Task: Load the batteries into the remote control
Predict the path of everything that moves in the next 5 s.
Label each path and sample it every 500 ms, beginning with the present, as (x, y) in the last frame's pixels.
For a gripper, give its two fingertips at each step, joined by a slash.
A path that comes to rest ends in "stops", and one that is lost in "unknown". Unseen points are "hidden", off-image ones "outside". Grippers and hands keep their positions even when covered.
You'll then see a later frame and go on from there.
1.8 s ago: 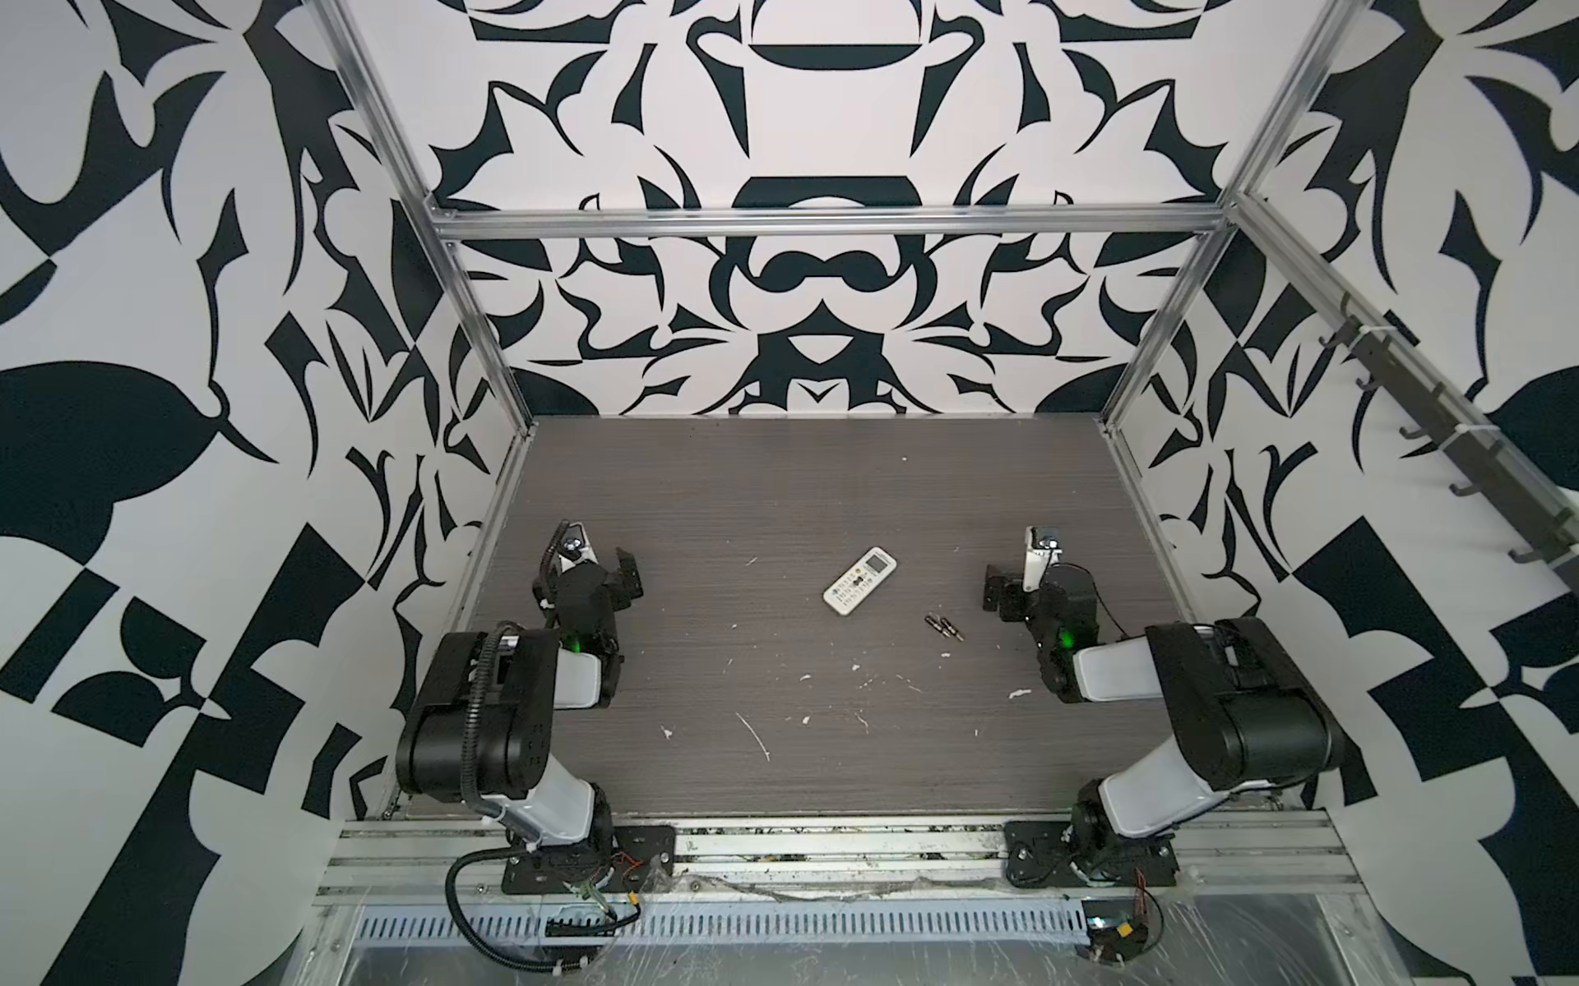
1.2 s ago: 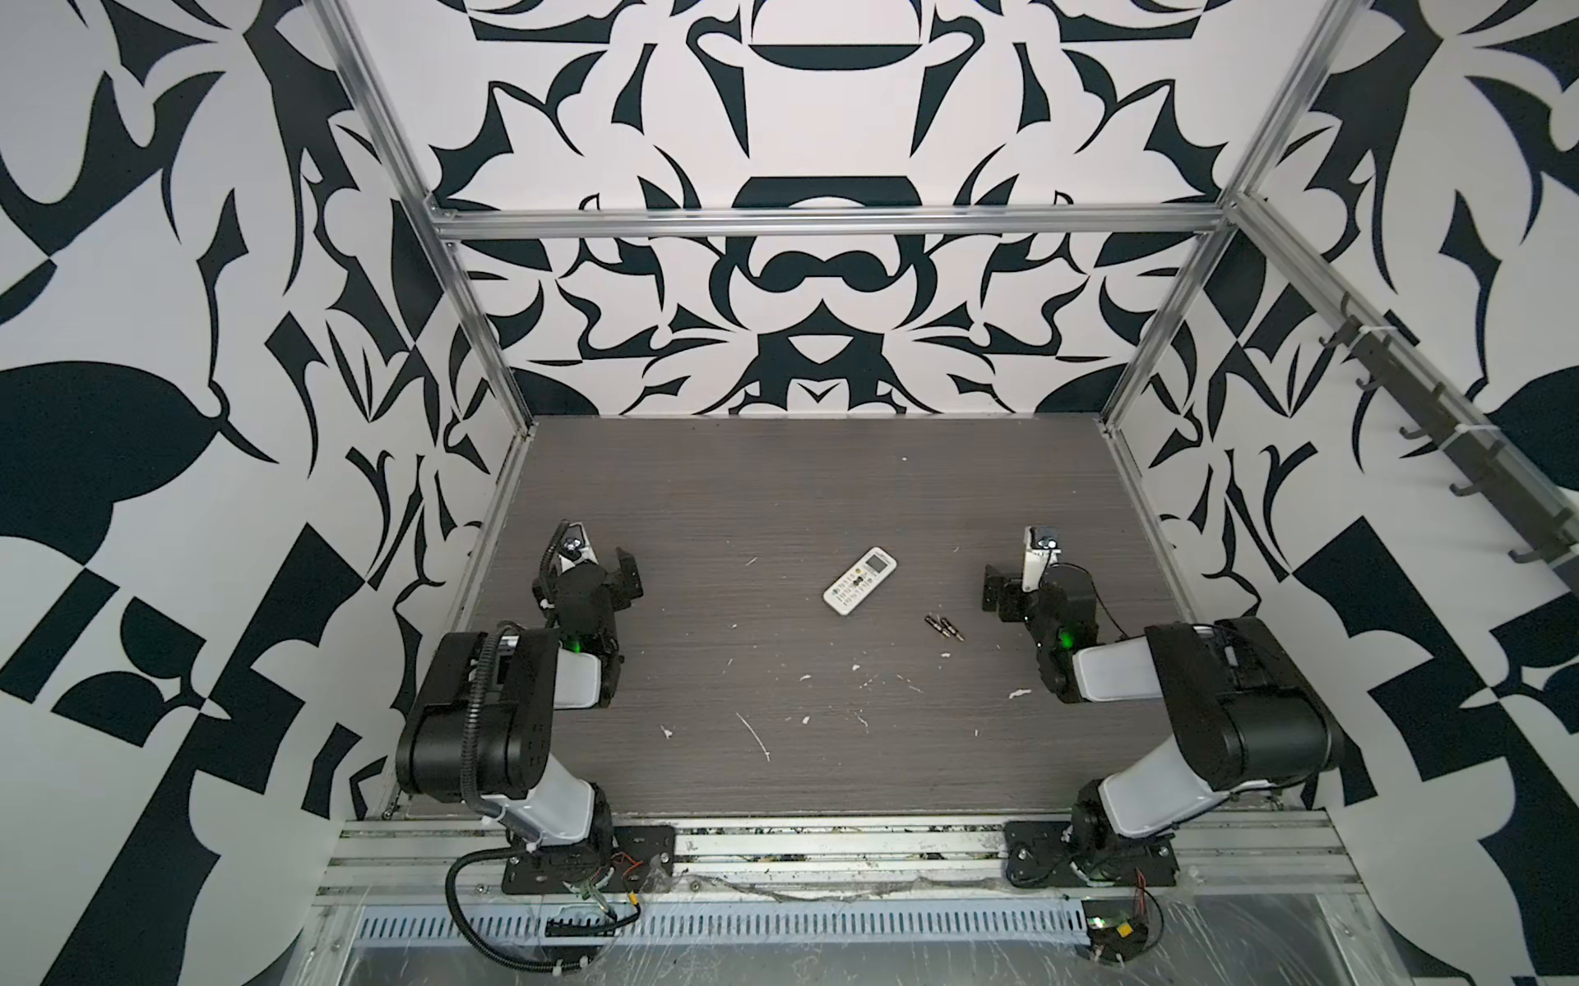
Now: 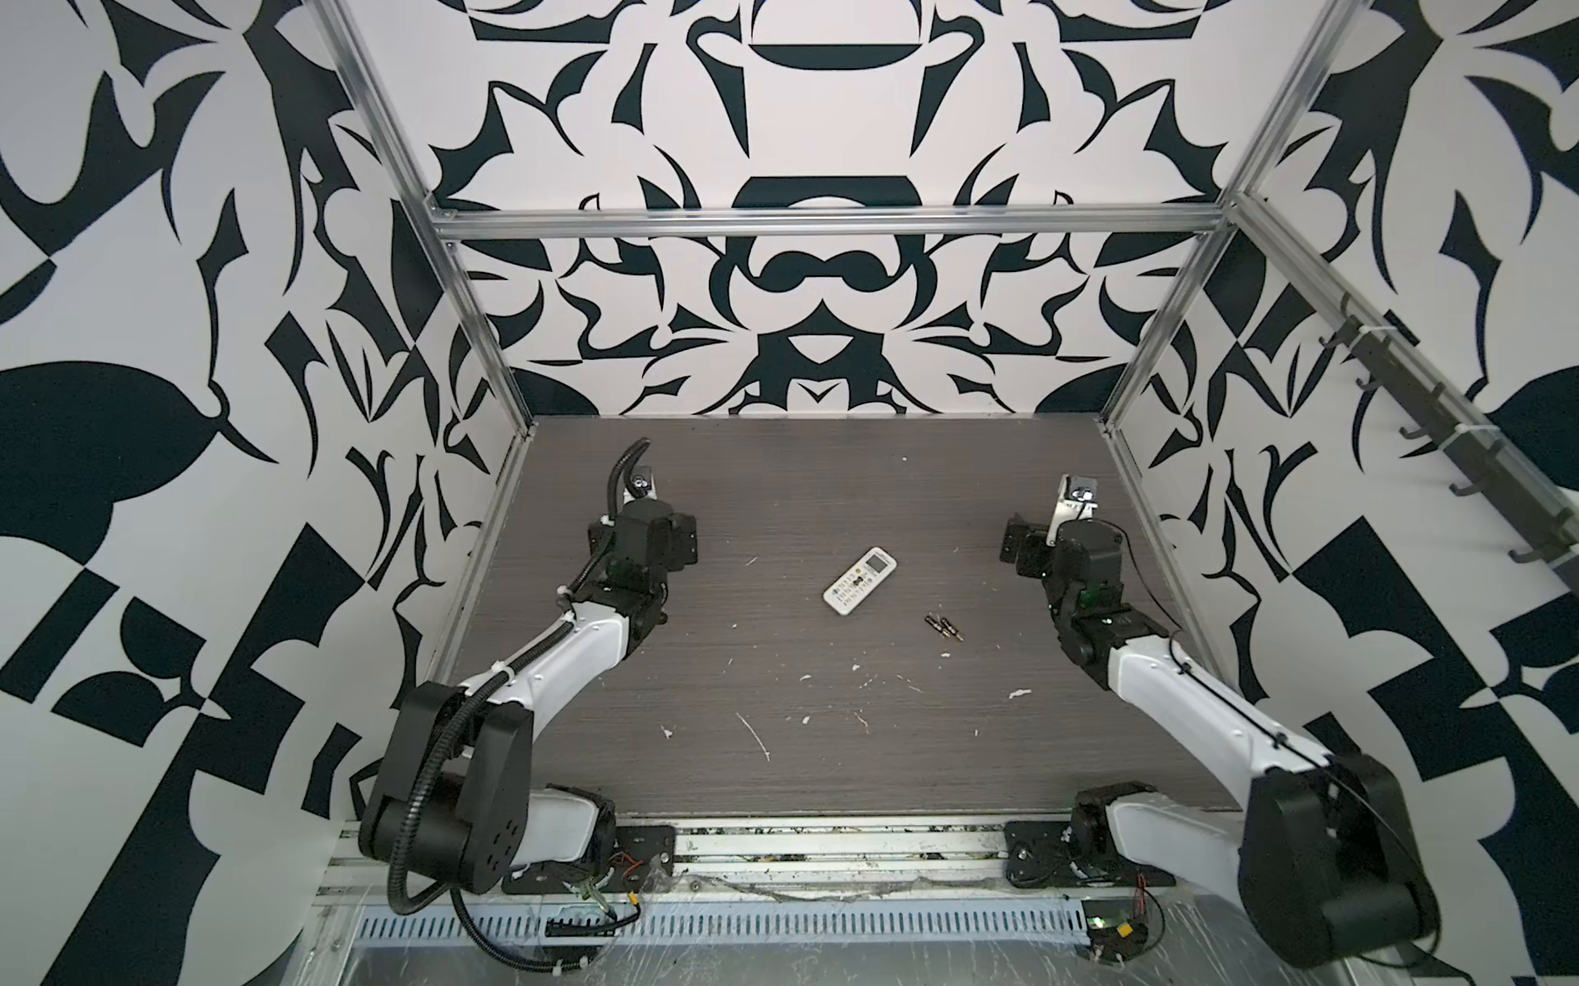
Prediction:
robot's left gripper: (611, 522)/(675, 518) (681, 527)/(741, 521) (781, 522)/(838, 529) (826, 517)/(881, 534) (830, 528)/(882, 546) (843, 537)/(891, 554) (847, 552)/(892, 570) (857, 551)/(898, 571) (857, 552)/(890, 570) stops
robot's right gripper: (1019, 517)/(1086, 527) (961, 543)/(1023, 542) (936, 567)/(993, 564) (928, 571)/(982, 563) (918, 569)/(969, 560) (924, 581)/(974, 576) (929, 581)/(978, 579) stops

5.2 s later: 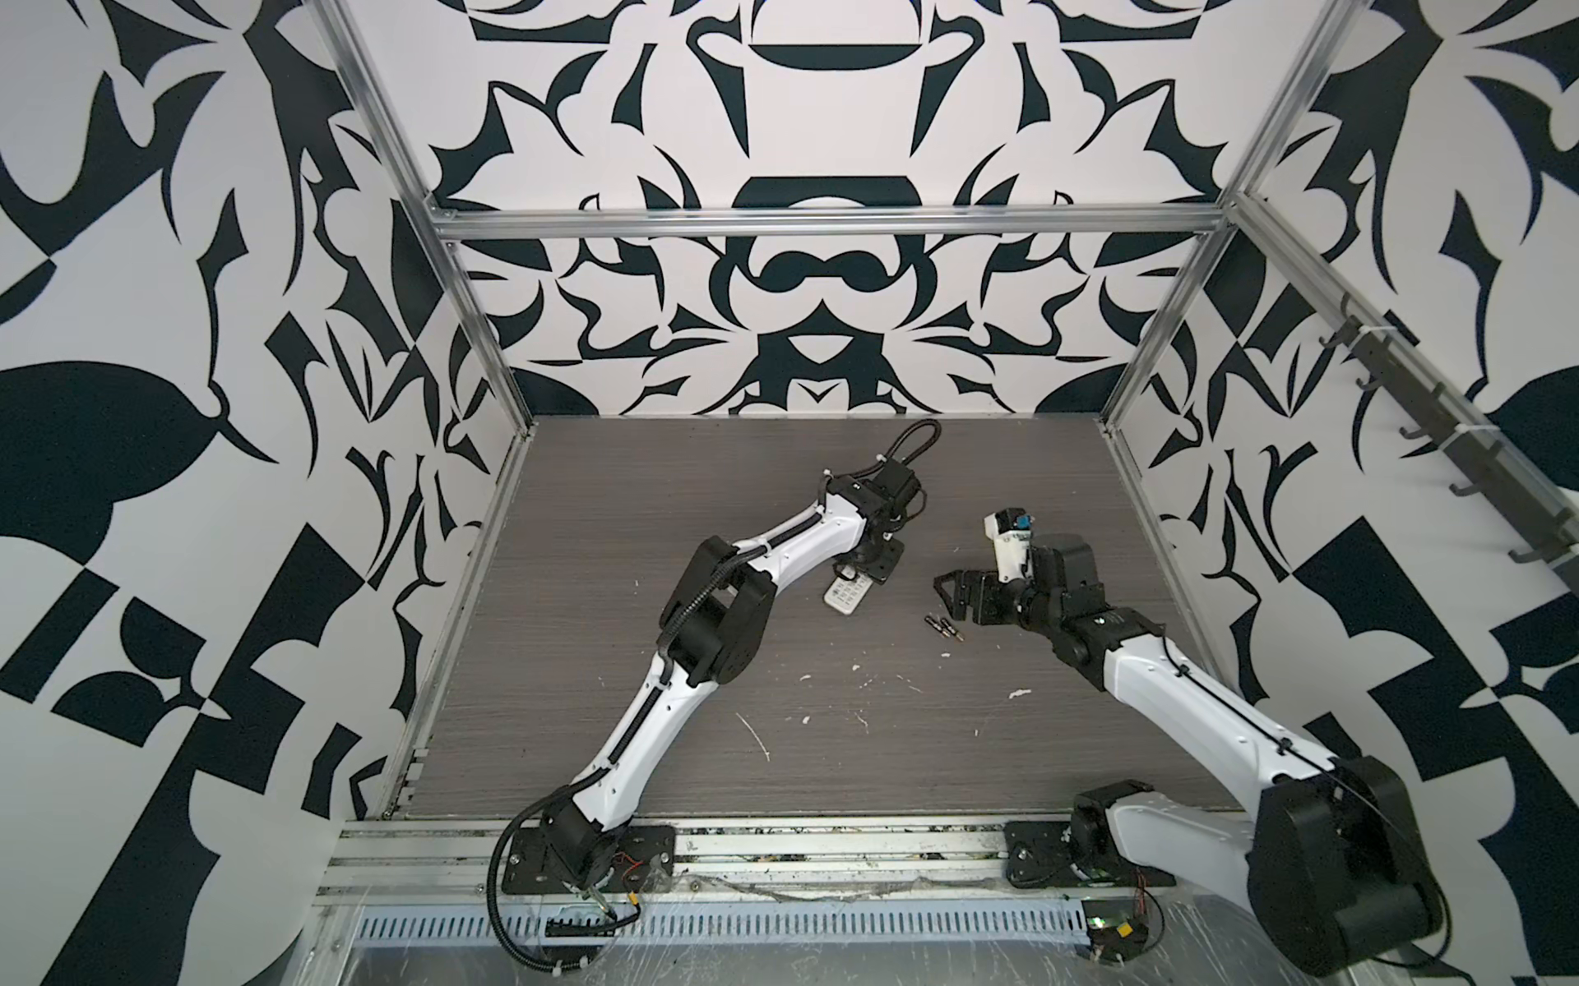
white remote control: (856, 579) (850, 561) (849, 543) (849, 525) (854, 513) (862, 508) (866, 510) (866, 506) stops
robot's left gripper: (858, 555)/(883, 570) (849, 538)/(877, 549) (857, 518)/(886, 525) (845, 504)/(872, 506) (863, 475)/(885, 478) (872, 473)/(888, 477) (878, 473)/(889, 479) (879, 467)/(887, 473) stops
robot's right gripper: (937, 582)/(984, 581) (932, 577)/(975, 579) (915, 562)/(948, 560) (908, 555)/(929, 544) (891, 562)/(900, 538) (883, 554)/(887, 528) (870, 551)/(870, 522) (861, 553)/(859, 523) stops

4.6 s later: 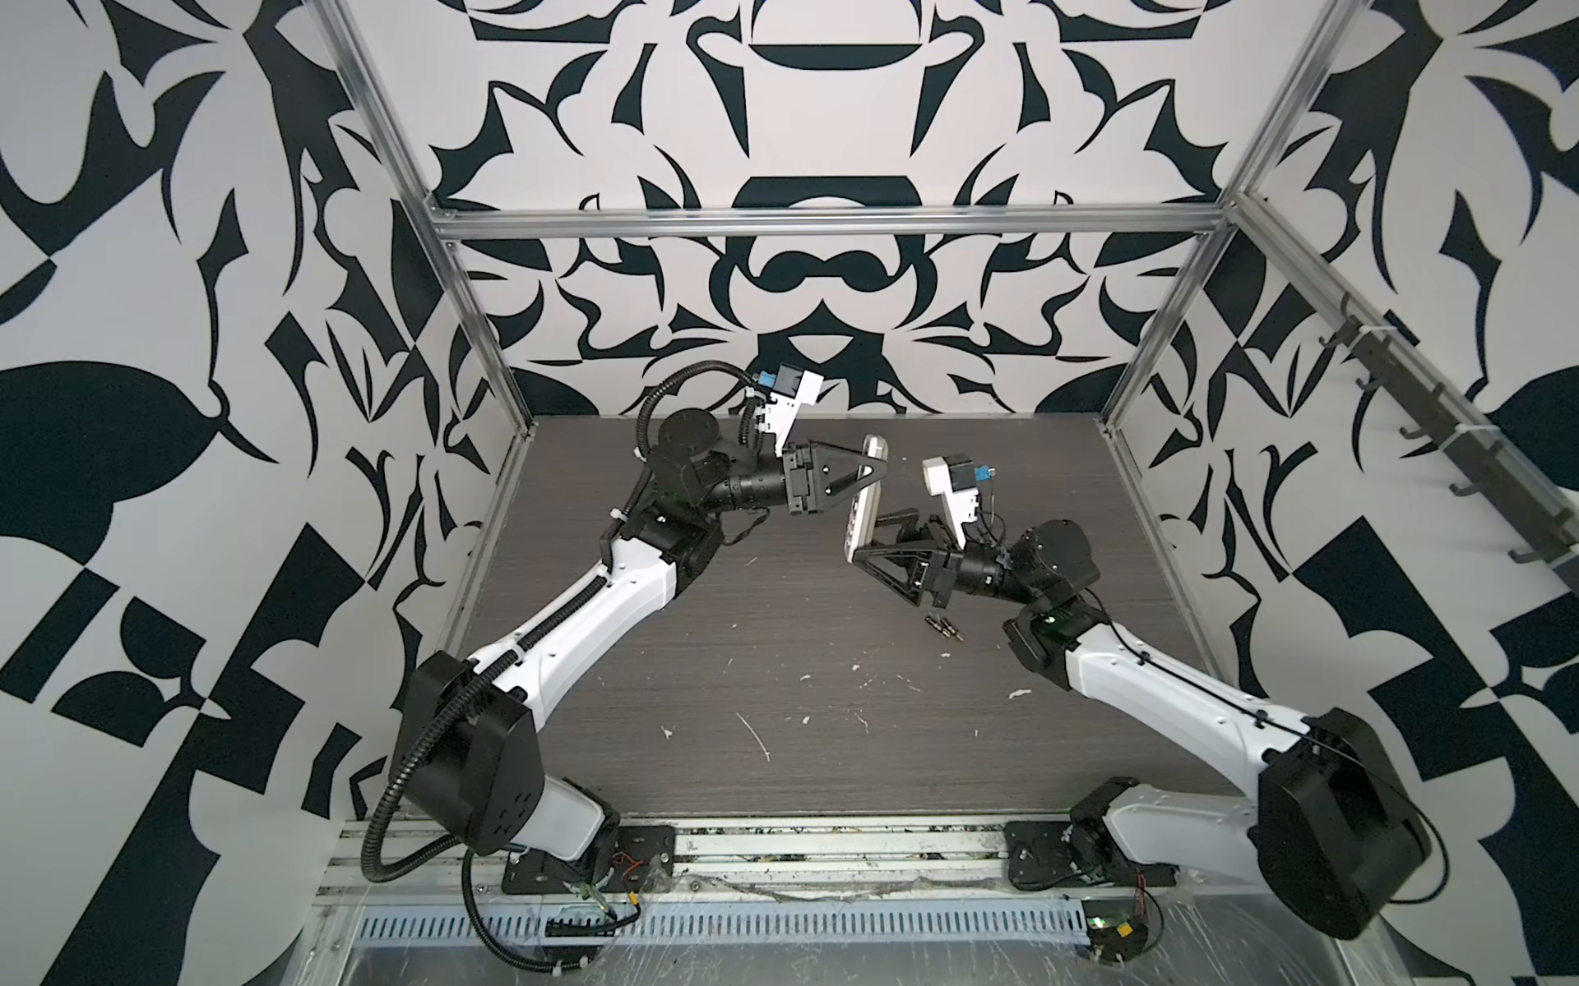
robot's left gripper: (877, 461)/(883, 467) (878, 460)/(883, 465) (878, 459)/(883, 465) (876, 460)/(882, 466) (871, 463)/(883, 471) (845, 465)/(875, 475) (836, 470)/(873, 482) (856, 471)/(892, 485) (861, 469)/(893, 480) (868, 478)/(897, 487) (876, 478)/(901, 485)

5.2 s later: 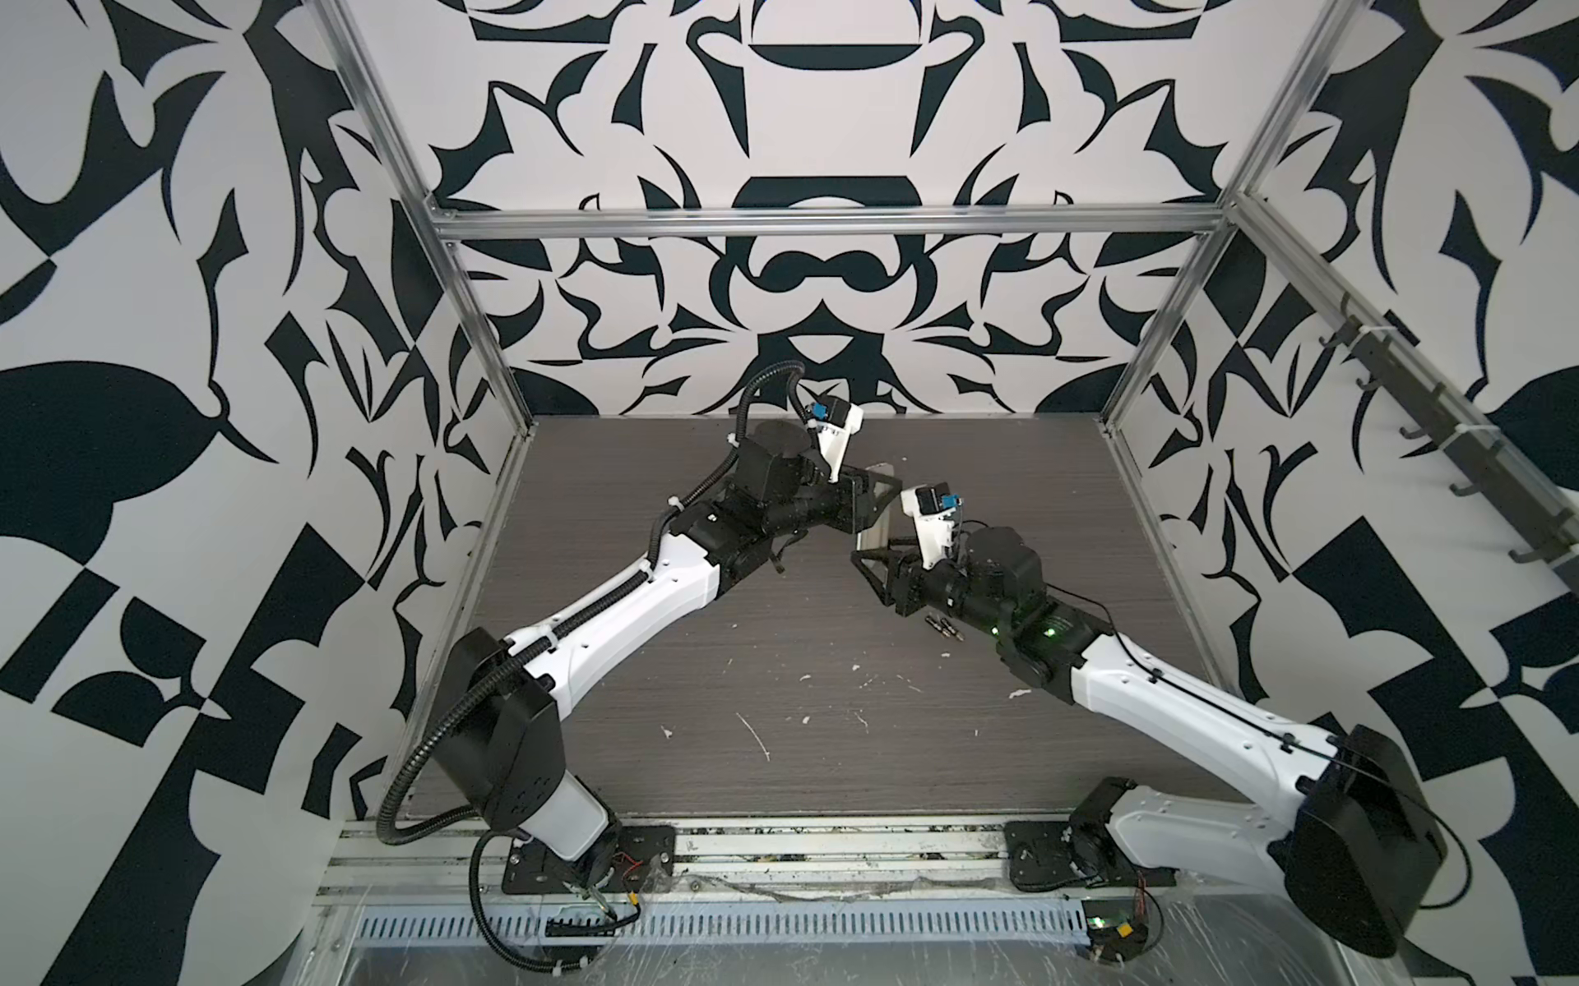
white remote control: (873, 513) (873, 513) (873, 513) (873, 513) (871, 514) (859, 517) (832, 528) (791, 545) (783, 564) (789, 575) (791, 587)
robot's left gripper: (878, 478)/(902, 485) (881, 480)/(900, 485) (883, 480)/(895, 484) (883, 482)/(895, 485) (883, 482)/(894, 485) (865, 483)/(878, 486) (832, 491)/(845, 493) (775, 509)/(787, 508) (786, 529)/(795, 527) (795, 536)/(803, 534) (800, 550)/(806, 548)
robot's right gripper: (854, 555)/(876, 545) (853, 555)/(876, 546) (854, 555)/(878, 545) (855, 556)/(879, 546) (850, 559)/(881, 546) (854, 559)/(899, 533) (861, 570)/(907, 538) (849, 598)/(886, 544) (839, 624)/(864, 557) (823, 622)/(845, 550) (810, 651)/(823, 569)

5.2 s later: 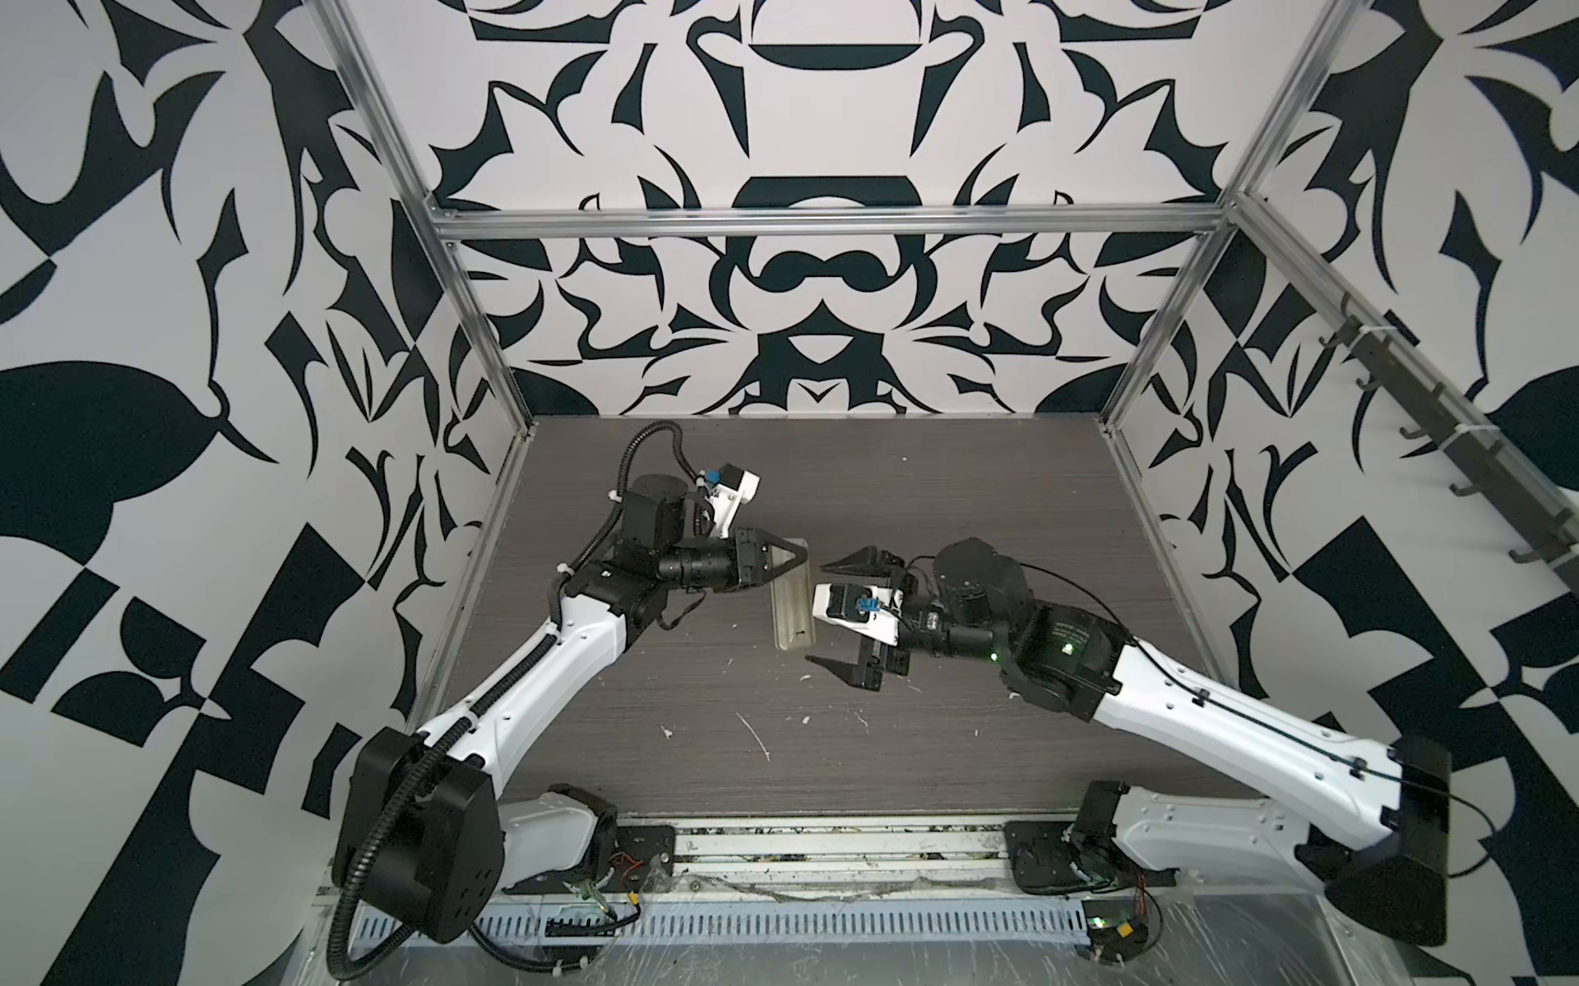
white remote control: (792, 594) (794, 609) (797, 616) (799, 619) stops
robot's left gripper: (798, 558)/(805, 556) (802, 573)/(809, 571) (808, 579)/(813, 576) (810, 583)/(816, 580) (814, 587)/(819, 585) stops

